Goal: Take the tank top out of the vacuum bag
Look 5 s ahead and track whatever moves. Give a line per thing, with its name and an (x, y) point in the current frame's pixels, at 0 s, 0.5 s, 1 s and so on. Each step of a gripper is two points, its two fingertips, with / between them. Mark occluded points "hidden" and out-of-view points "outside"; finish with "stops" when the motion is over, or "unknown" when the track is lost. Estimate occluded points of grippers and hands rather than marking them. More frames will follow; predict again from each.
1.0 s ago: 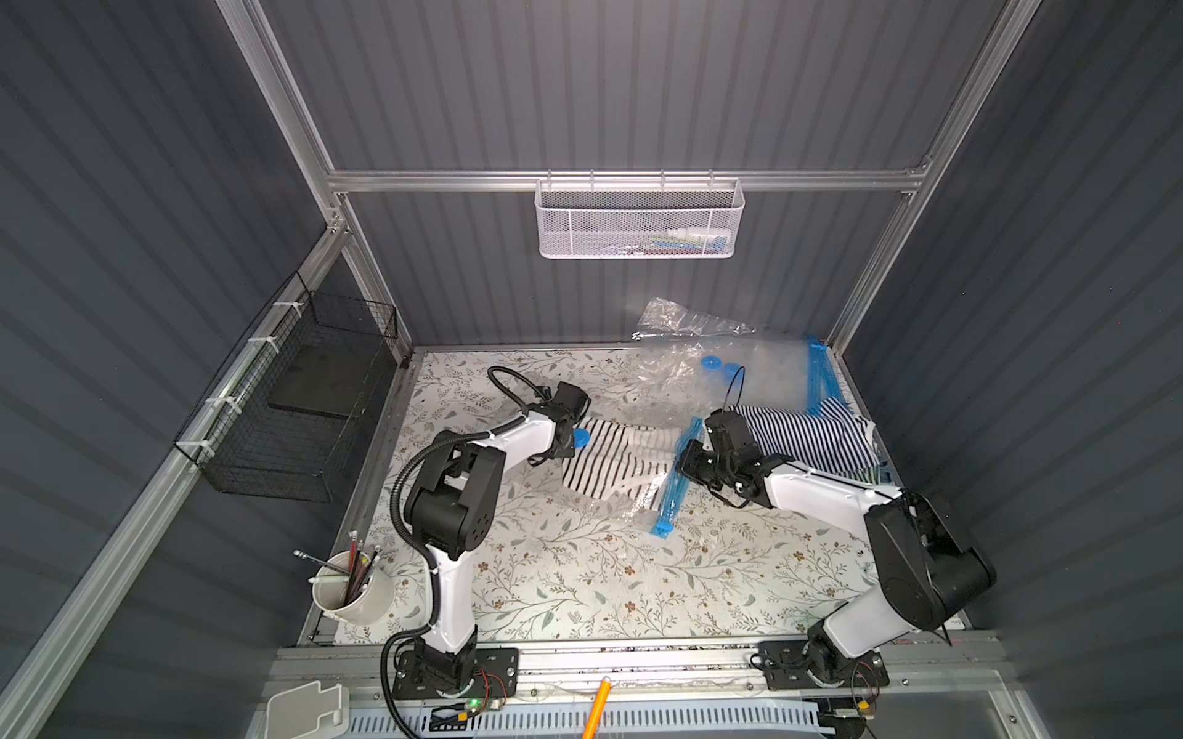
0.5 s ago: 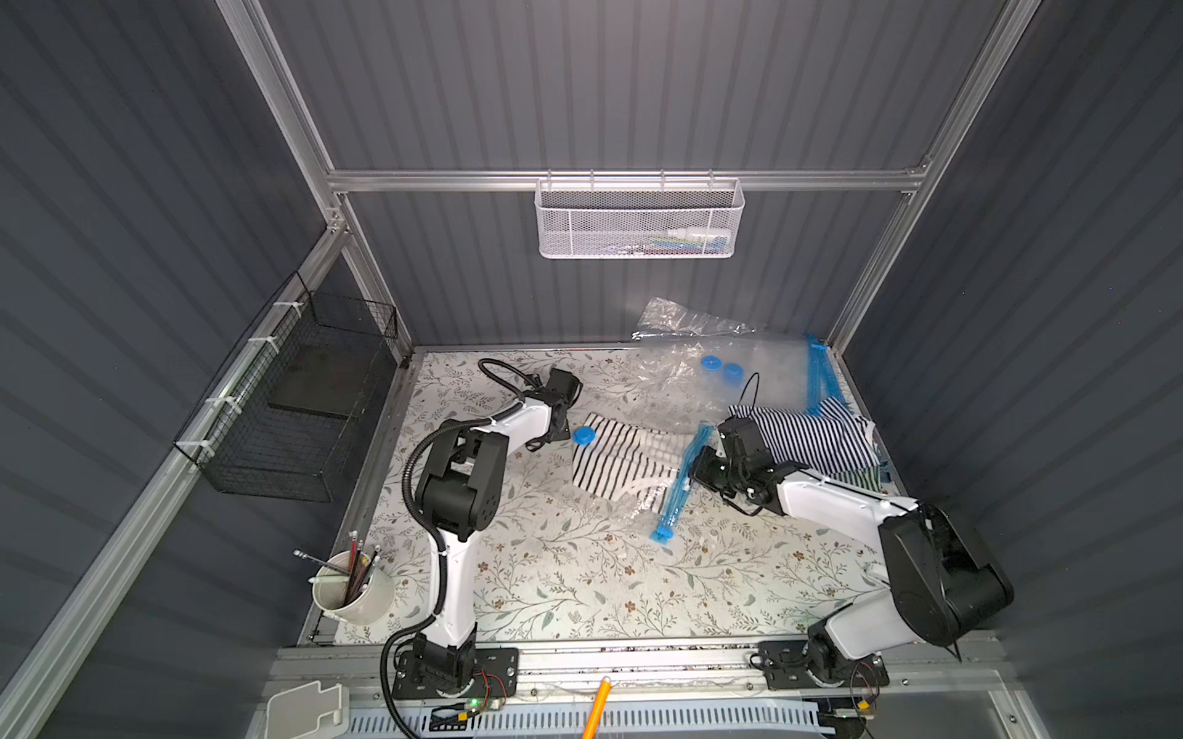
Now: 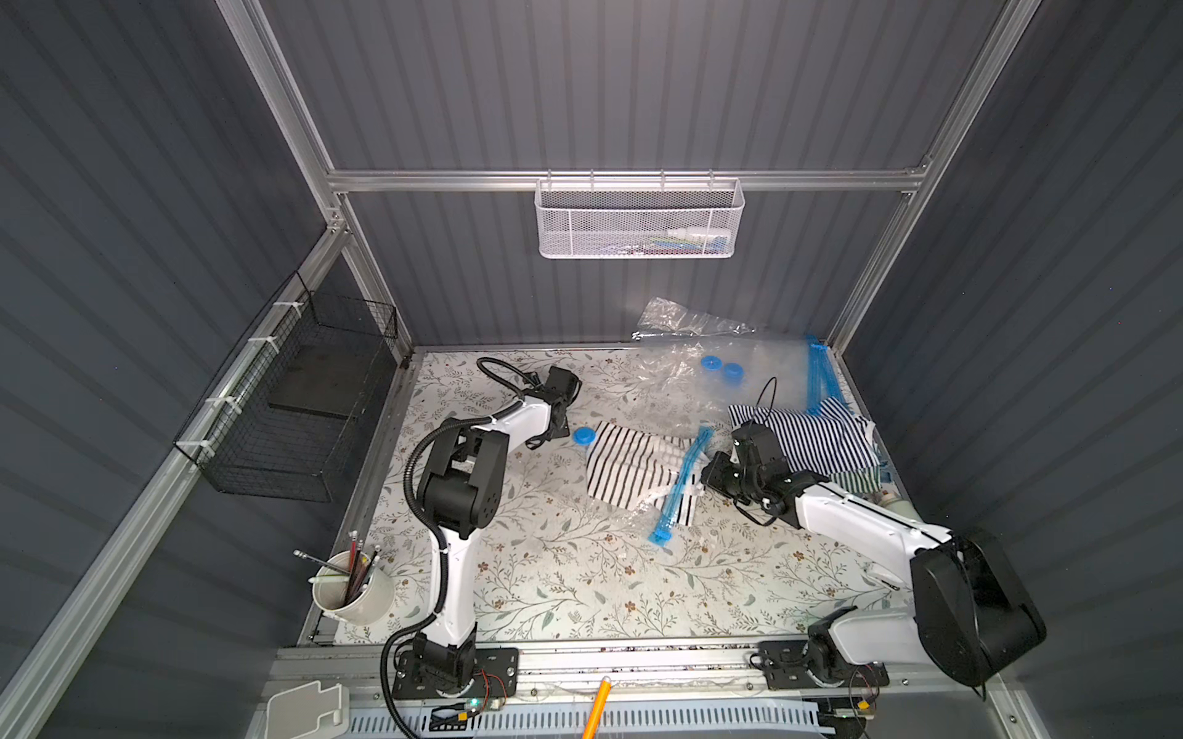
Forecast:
black and white striped tank top: (643, 469) (642, 469) (635, 471) (664, 479) (712, 456) (730, 447) (750, 439) (770, 433) (788, 429) (800, 430) (808, 438)
clear vacuum bag with blue zipper and valve: (601, 454) (599, 454) (596, 454) (601, 453) (608, 442) stops
right gripper: (699, 475)/(702, 480) (687, 485)/(693, 493) (679, 489)/(685, 497) (704, 484)/(708, 490) (726, 443)/(730, 451) (750, 426)/(754, 432) (775, 414)/(779, 419) (803, 405)/(807, 410) (828, 399)/(831, 405) (843, 405)/(847, 411) (849, 423)/(856, 431)

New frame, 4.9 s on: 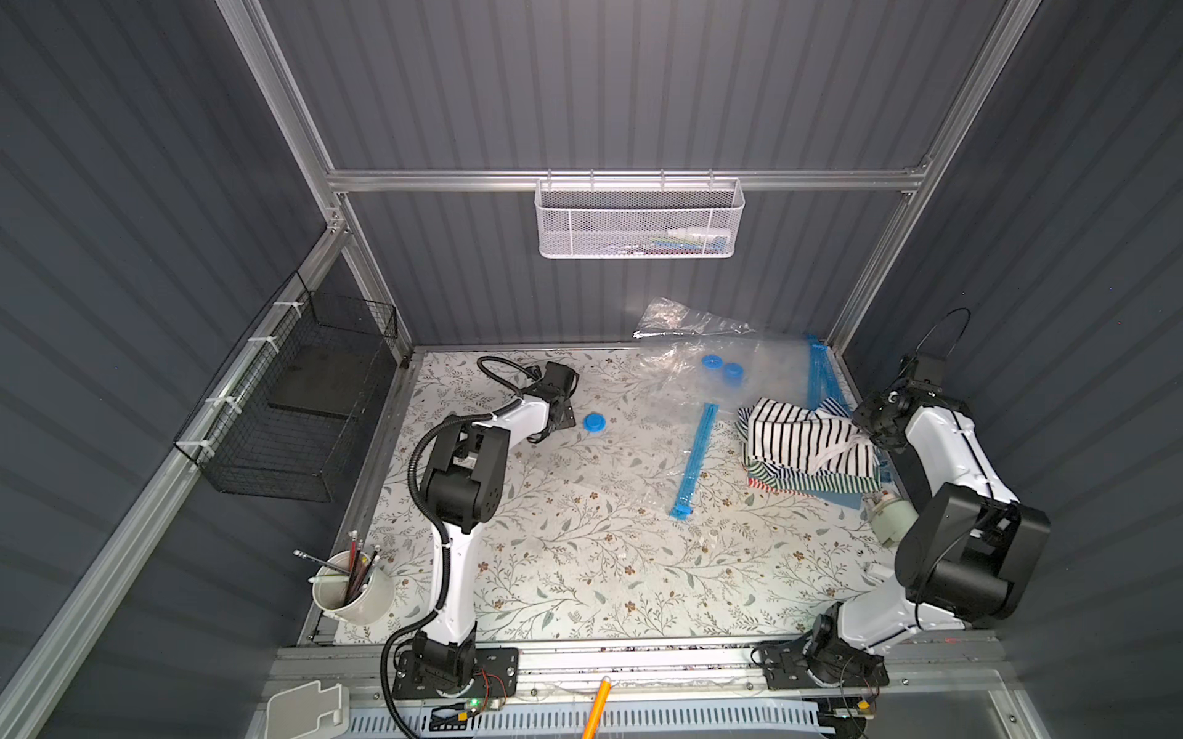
left gripper: (562, 430)/(575, 427) (559, 426)/(574, 423) (555, 421)/(572, 419) (553, 418)/(571, 416) (553, 418)/(571, 416) (536, 422)/(557, 421) (518, 428)/(544, 428) (491, 442)/(538, 445) (468, 452)/(531, 457) (462, 450)/(525, 453) (458, 449)/(521, 451)
right gripper: (852, 423)/(858, 430) (837, 421)/(848, 432) (822, 419)/(839, 433) (809, 418)/(831, 434) (806, 418)/(828, 432) (813, 408)/(833, 426) (817, 404)/(839, 423) (810, 420)/(845, 435) (802, 434)/(849, 445) (789, 445)/(842, 452) (782, 451)/(837, 456)

